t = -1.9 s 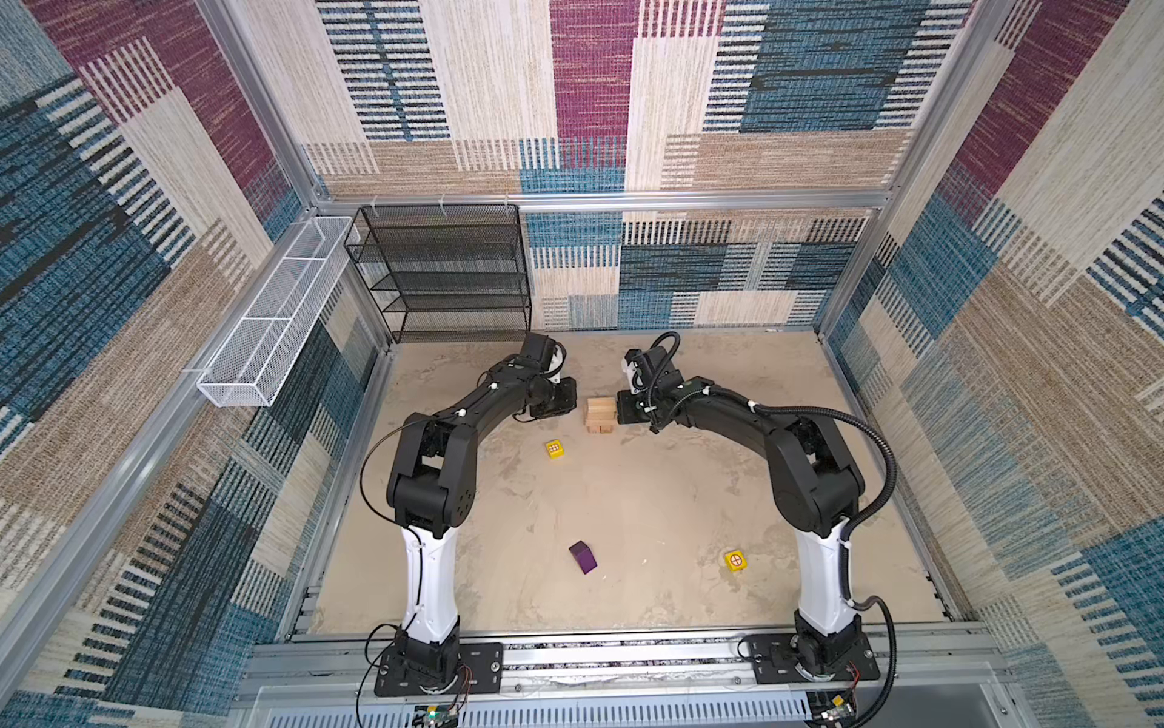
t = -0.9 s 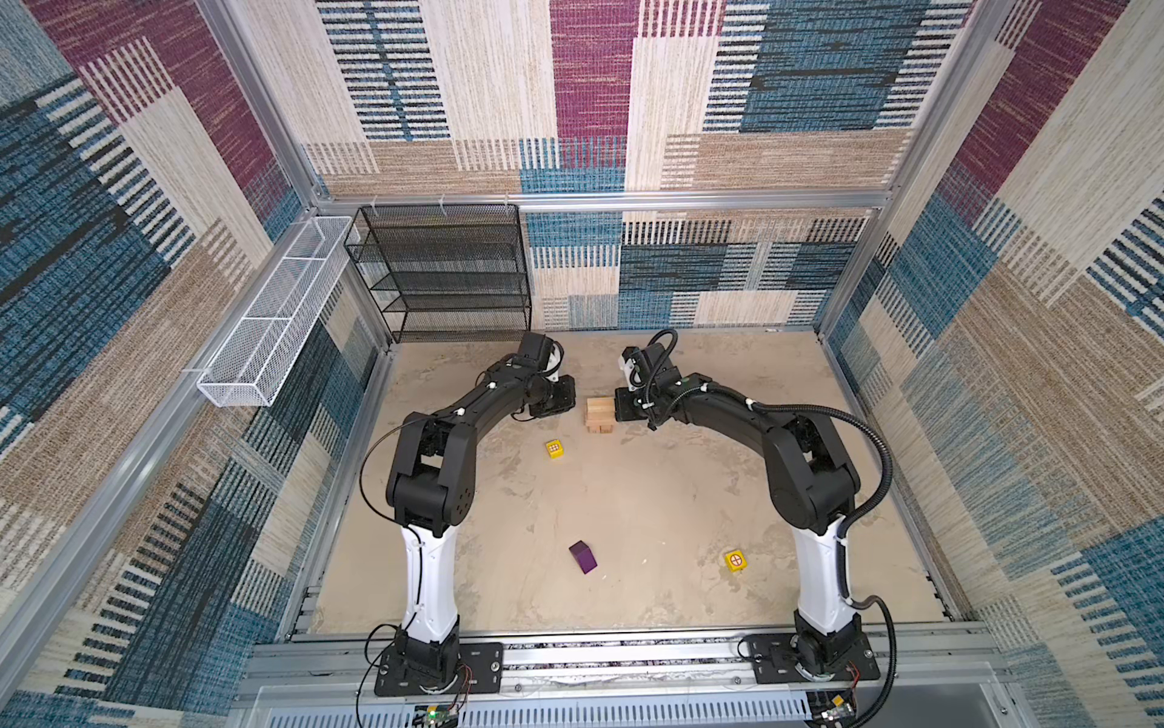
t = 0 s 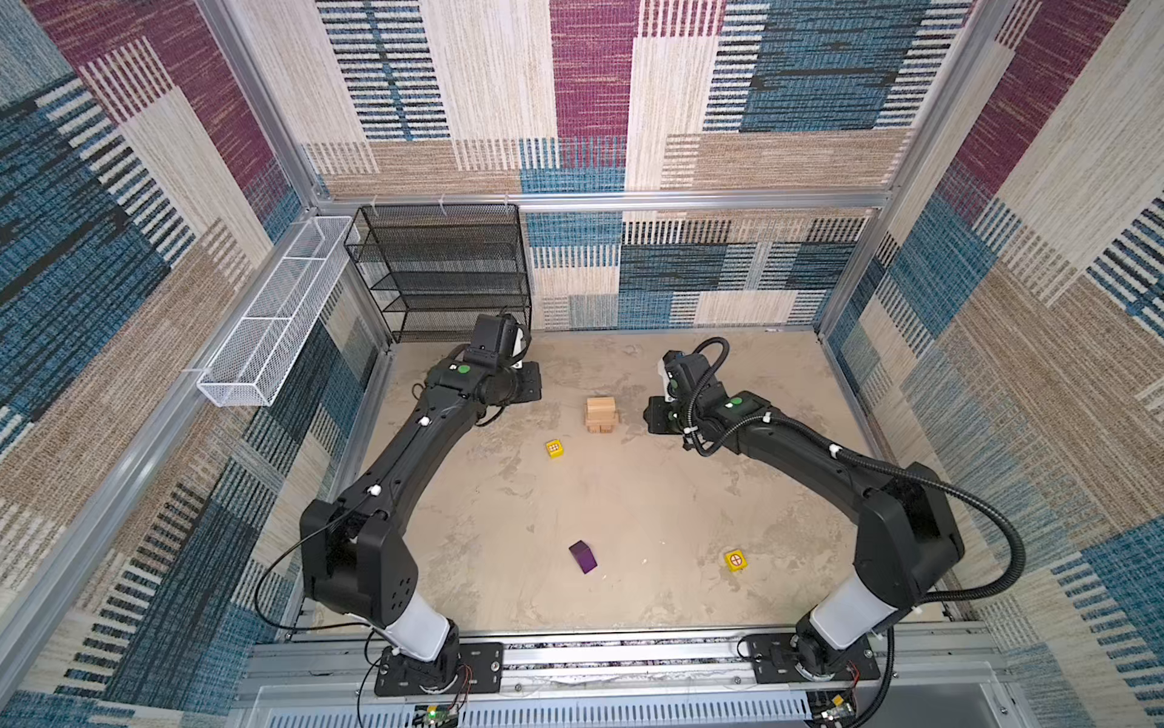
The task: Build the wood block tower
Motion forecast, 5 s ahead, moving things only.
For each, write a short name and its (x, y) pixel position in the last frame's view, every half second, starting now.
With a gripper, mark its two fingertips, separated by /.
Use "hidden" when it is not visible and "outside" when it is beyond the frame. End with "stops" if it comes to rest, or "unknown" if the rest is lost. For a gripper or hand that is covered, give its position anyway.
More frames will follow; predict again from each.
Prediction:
robot's left gripper: (529, 384)/(532, 384) (493, 411)/(510, 411) (555, 441)/(573, 452) (605, 490)/(613, 506) (601, 492)/(609, 508) (598, 492)/(606, 507) (597, 491)/(605, 506) (596, 490)/(604, 505) (596, 490)/(604, 505) (594, 489)/(599, 499) (554, 452)/(560, 456)
robot's right gripper: (644, 416)/(655, 416) (646, 462)/(690, 464) (699, 524)/(742, 540) (717, 548)/(747, 564) (720, 558)/(742, 569) (706, 547)/(727, 555) (709, 558)/(729, 563) (710, 558)/(730, 562) (713, 557)/(730, 559) (711, 549)/(725, 551) (658, 456)/(672, 457)

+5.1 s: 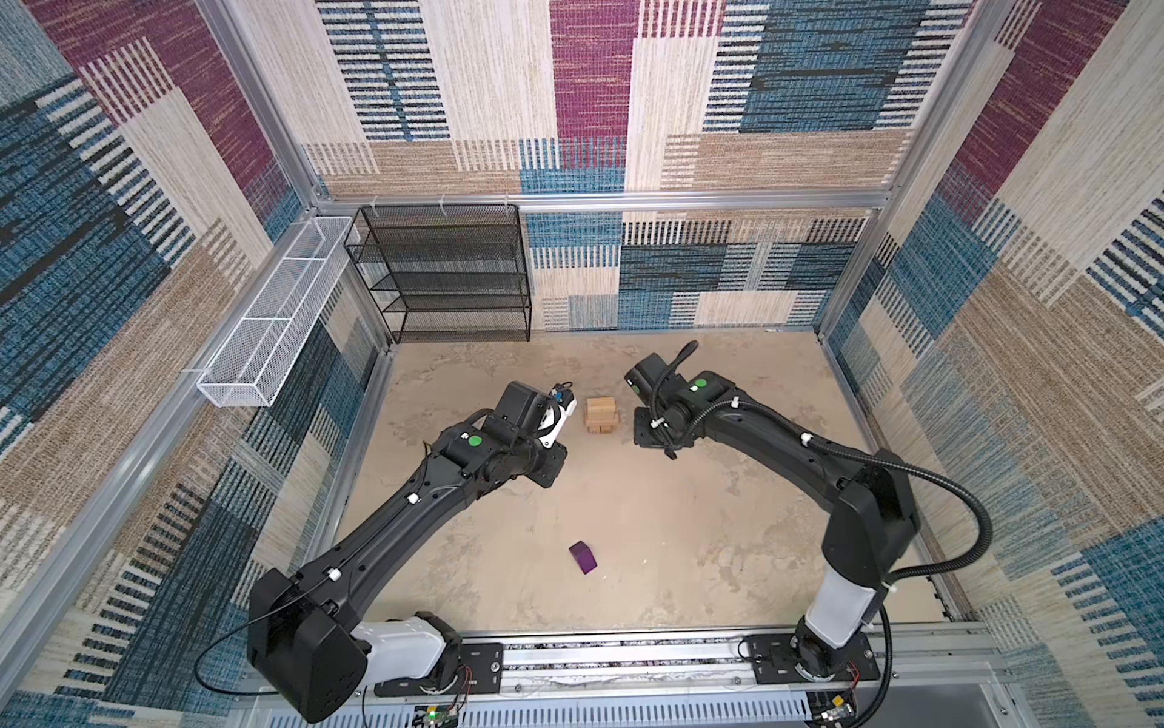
robot's left gripper: (552, 453)/(559, 457) (547, 453)/(554, 456) (543, 451)/(550, 455) (543, 452)/(549, 456) (543, 452)/(549, 455) (542, 452)/(549, 455) (542, 452)/(548, 455) (540, 451)/(546, 454) (532, 450)/(538, 453) stops
robot's right gripper: (645, 437)/(658, 438) (600, 399)/(612, 398) (586, 398)/(598, 397) (586, 404)/(598, 403) (586, 400)/(598, 399) (587, 400)/(600, 399) (585, 401)/(604, 399) (579, 391)/(606, 389) (587, 377)/(628, 373) (615, 392)/(616, 392) (608, 399)/(609, 399)

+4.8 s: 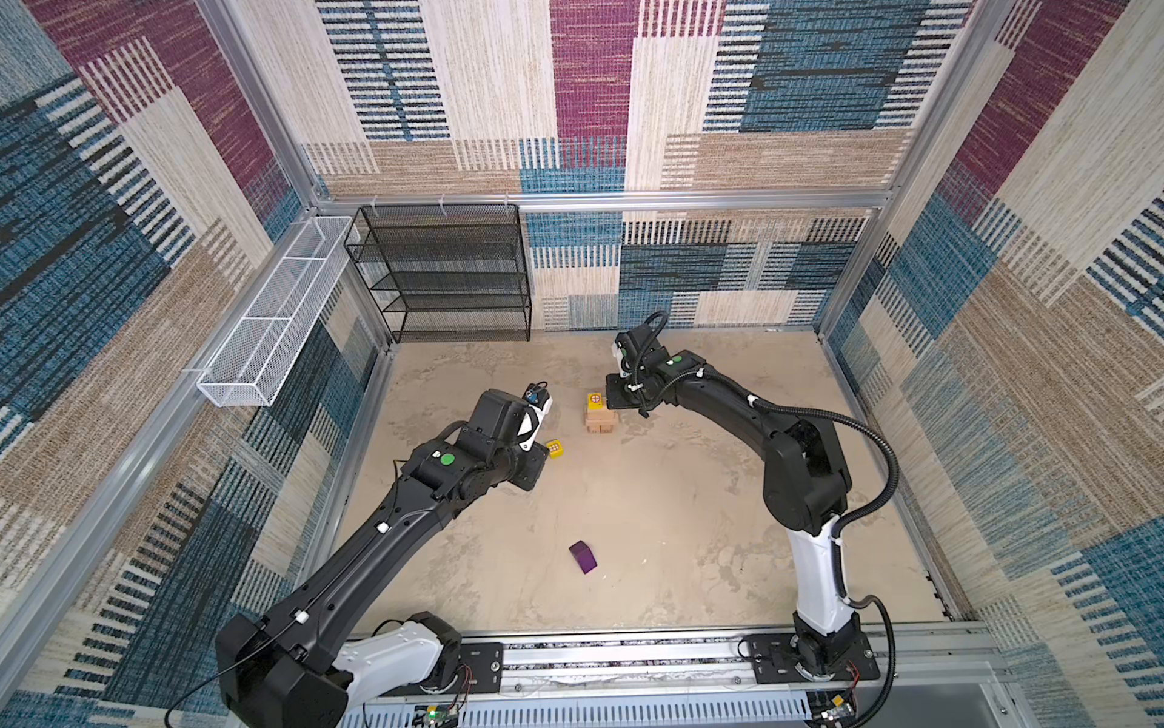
robot's left gripper: (533, 451)/(534, 452) (533, 451)/(534, 452) (533, 451)/(534, 452) (532, 451)/(534, 452) (530, 449)/(532, 450) (510, 464)/(519, 468) (497, 484)/(514, 488) (494, 480)/(509, 482) stops
robot's right gripper: (612, 398)/(612, 398) (605, 399)/(605, 399) (601, 398)/(602, 398) (603, 394)/(604, 394) (609, 382)/(609, 382) (578, 425)/(607, 413) (552, 433)/(587, 418) (535, 440)/(555, 430) (532, 439)/(552, 431) (538, 446)/(558, 436) (541, 451)/(561, 442)

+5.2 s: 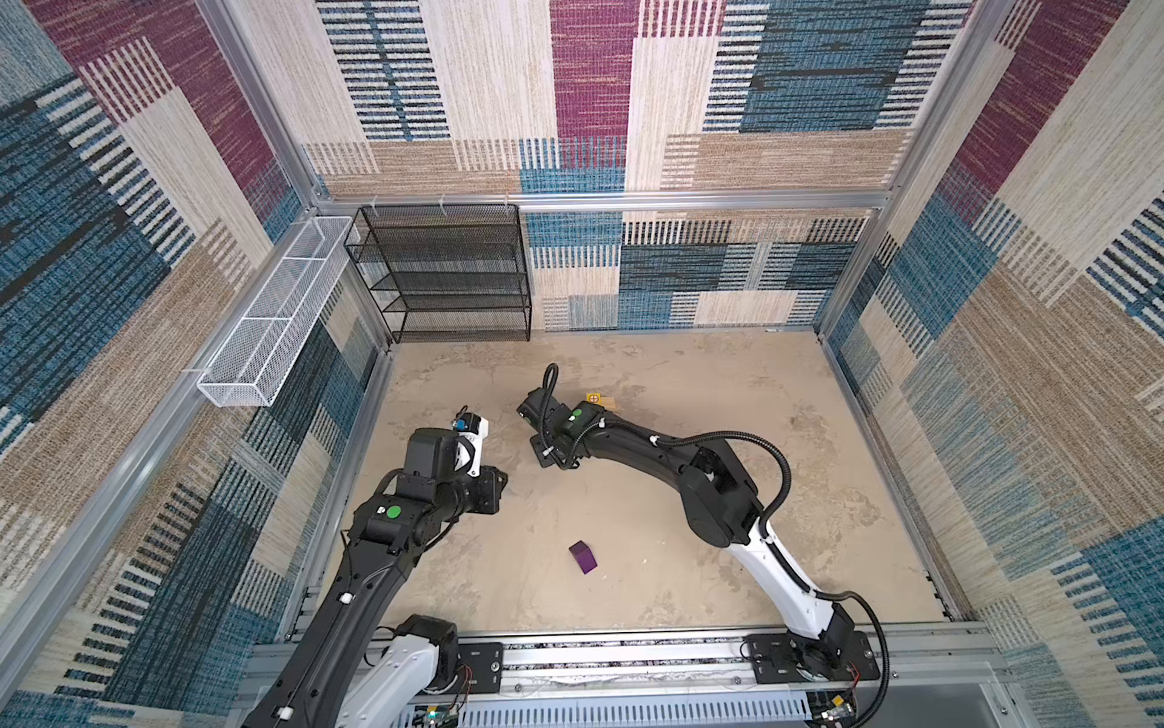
robot's left gripper: (496, 478)/(507, 478) (497, 478)/(508, 479) (496, 478)/(509, 479) (492, 476)/(507, 477) (494, 477)/(510, 477) (533, 467)/(545, 467) (589, 447)/(600, 449) (582, 448)/(594, 450) stops
robot's right gripper: (543, 451)/(562, 442) (544, 450)/(560, 443) (547, 450)/(559, 445) (548, 448)/(558, 443) (546, 425)/(557, 420) (579, 413)/(590, 409) (640, 411)/(652, 410) (616, 397)/(627, 396) stops

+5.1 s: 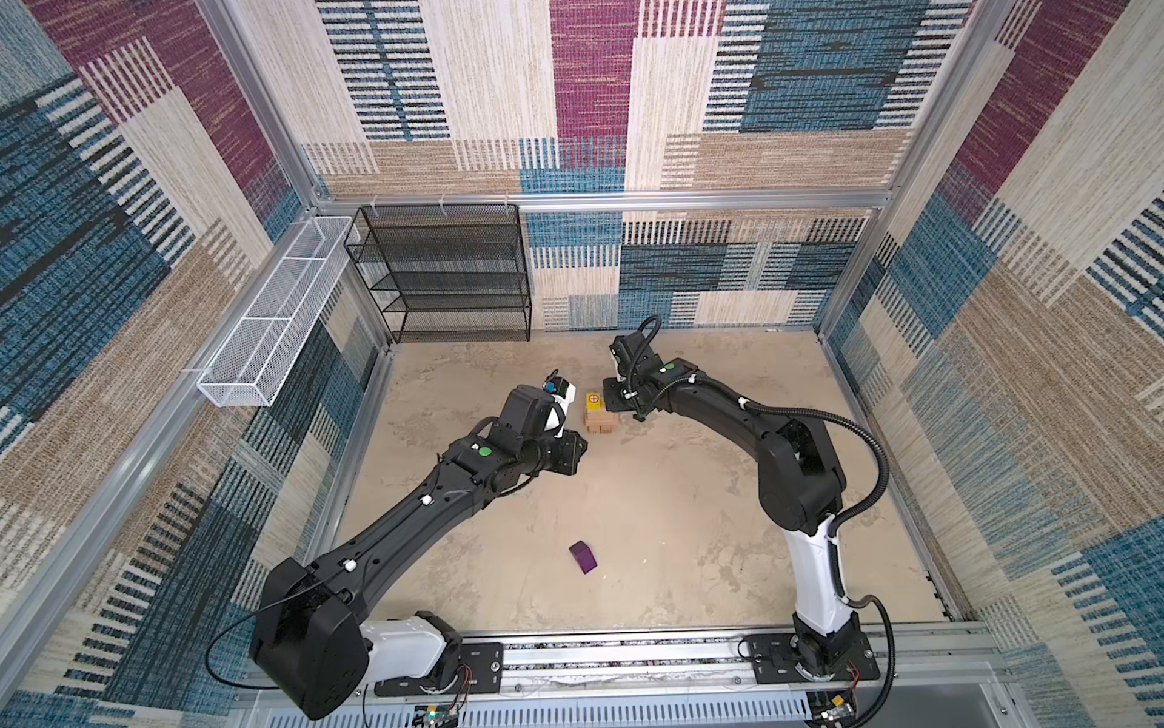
robot's right gripper: (608, 398)/(619, 397) (607, 396)/(618, 395) (606, 397)/(619, 396) (604, 397)/(620, 396) (607, 385)/(620, 385) (633, 394)/(634, 394) (624, 398)/(625, 397) stops

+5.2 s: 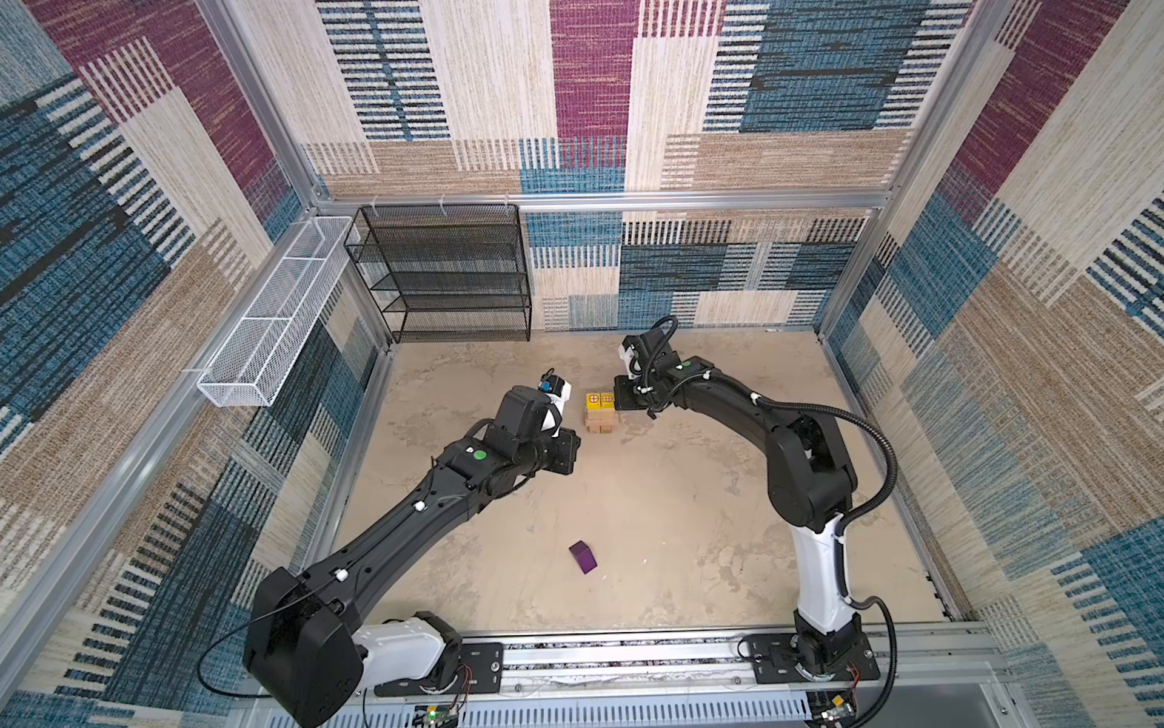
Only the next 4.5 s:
robot's left gripper: (573, 441)/(580, 443) (573, 441)/(580, 442) (572, 440)/(580, 442) (559, 439)/(568, 441) (530, 466)/(549, 474) (519, 485)/(546, 503) (508, 488)/(542, 506) (510, 511)/(544, 515) (516, 509)/(545, 505) (519, 509)/(546, 505)
robot's right gripper: (616, 399)/(617, 399) (615, 398)/(615, 398) (618, 393)/(619, 393) (625, 393)/(630, 393) (612, 443)/(629, 439) (593, 500)/(635, 483) (584, 534)/(612, 518) (575, 557)/(601, 539) (574, 563)/(596, 547) (572, 562)/(590, 549)

